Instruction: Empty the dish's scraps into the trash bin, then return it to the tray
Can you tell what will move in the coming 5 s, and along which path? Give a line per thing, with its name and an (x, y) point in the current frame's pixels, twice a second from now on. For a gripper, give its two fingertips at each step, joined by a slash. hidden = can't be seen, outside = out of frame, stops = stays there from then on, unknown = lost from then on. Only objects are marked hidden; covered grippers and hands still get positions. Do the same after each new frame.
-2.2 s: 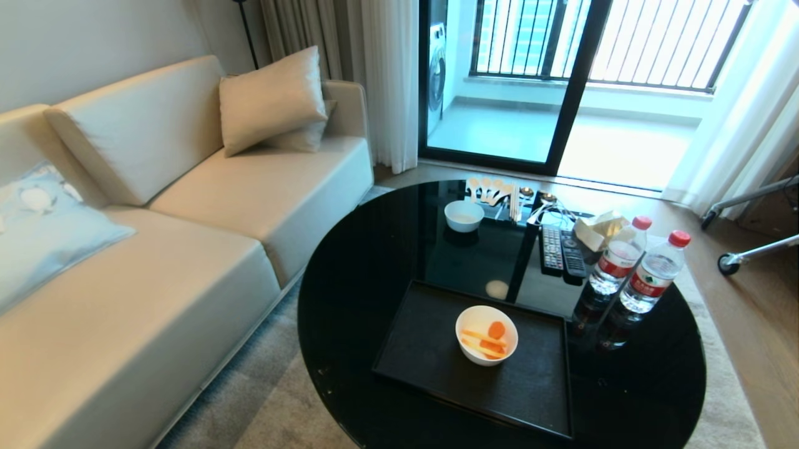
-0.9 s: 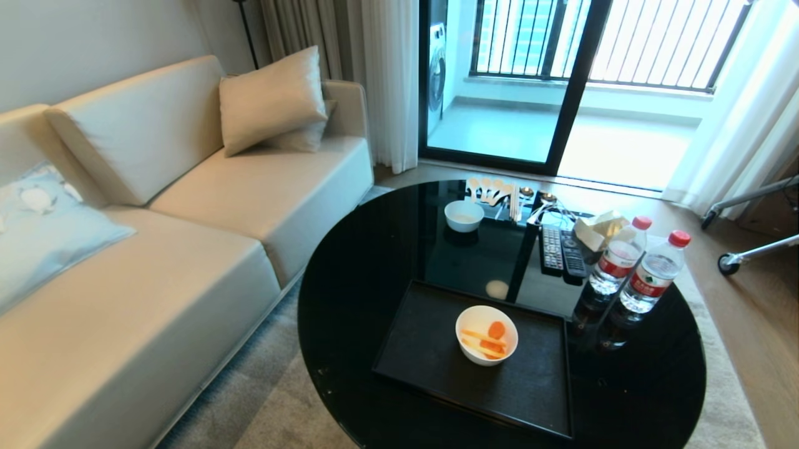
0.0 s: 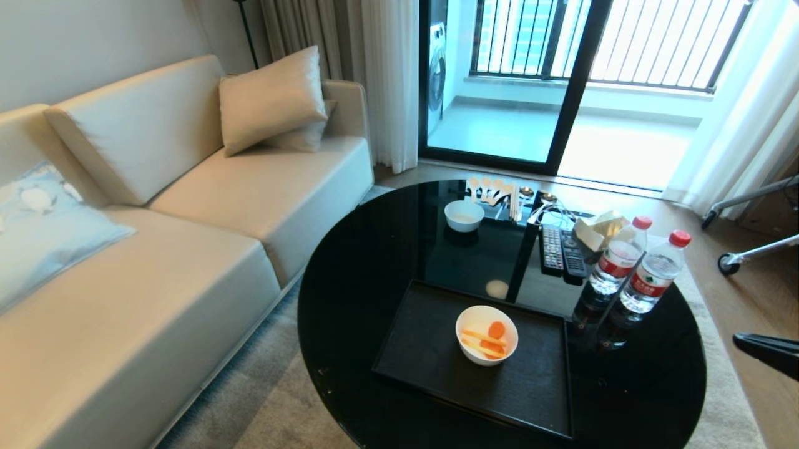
robot's right gripper: (730, 338)/(732, 337) (642, 347)/(643, 347) (569, 327)/(570, 327) (529, 323)/(531, 323) (506, 320)/(528, 321) (512, 313)/(554, 319) (512, 331)/(562, 336) (509, 337)/(561, 341) (503, 332)/(555, 335) stops

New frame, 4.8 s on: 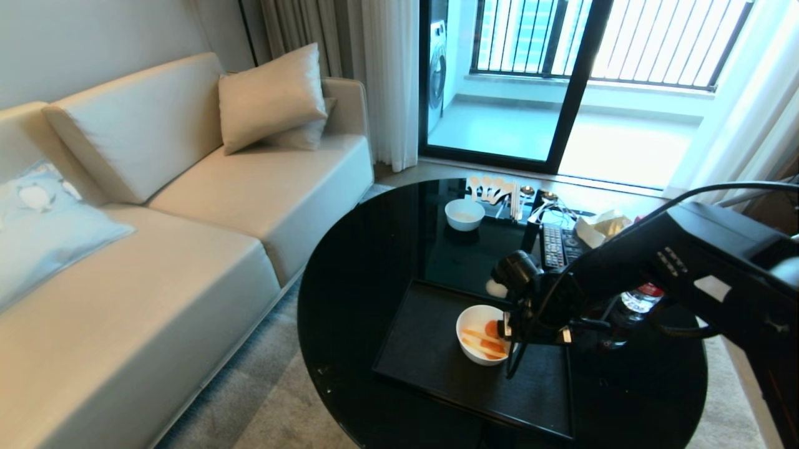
robot's right gripper: (503, 335)/(555, 338) (493, 328)/(544, 330) (490, 328)/(541, 329) (503, 328)/(555, 331) (506, 337)/(559, 340) (500, 335)/(552, 337) (498, 336)/(549, 338) (507, 339)/(539, 340) (518, 340)/(522, 341) (517, 341)/(520, 342) (525, 331)/(527, 332)

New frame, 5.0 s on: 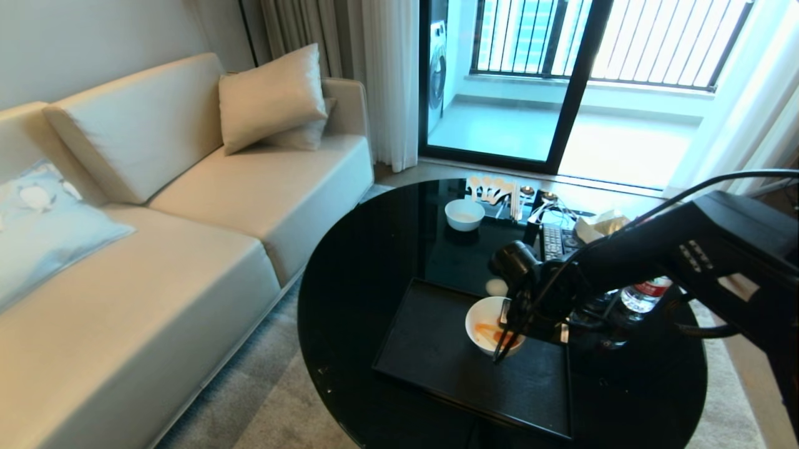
white bowl with carrot slices and fries: (497, 327) (518, 317) (556, 319) (639, 360) (695, 397) (712, 418) (712, 421) (708, 424) stops
robot's right gripper: (525, 331)/(527, 332) (547, 325)/(549, 326) (587, 328)/(590, 329) (673, 373)/(676, 375) (737, 418)/(741, 421) (751, 441)/(755, 443) (751, 444)/(755, 446) (749, 446)/(753, 448) stops

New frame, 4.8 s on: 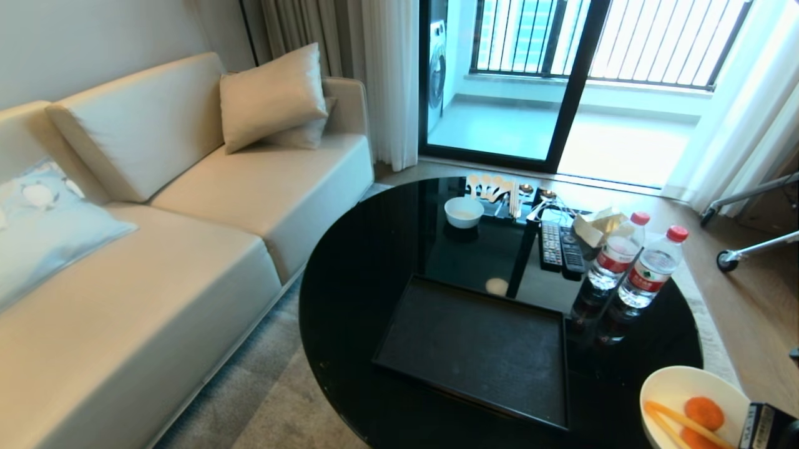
white bowl with carrot slices and fries: (703, 423) (704, 424) (705, 425) (712, 426) stops
robot's right gripper: (743, 445)/(747, 447) (743, 446)/(747, 448) (746, 448)/outside outside stops

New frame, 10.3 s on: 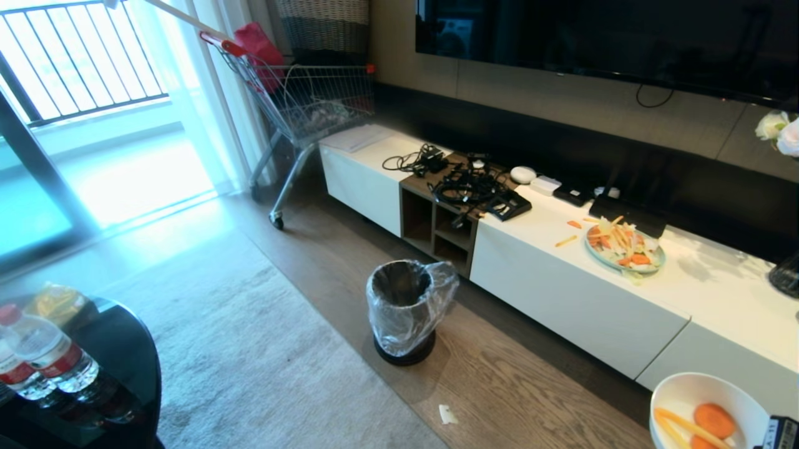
white bowl with carrot slices and fries: (712, 428) (711, 428) (711, 427) (712, 426) (712, 421) (705, 402) (691, 375) (678, 360) (656, 333) (650, 332) (649, 329)
robot's right gripper: outside outside outside outside outside (743, 417)/(747, 419) (724, 383)/(728, 385) (713, 372)/(717, 374) (684, 342)/(687, 343) stops

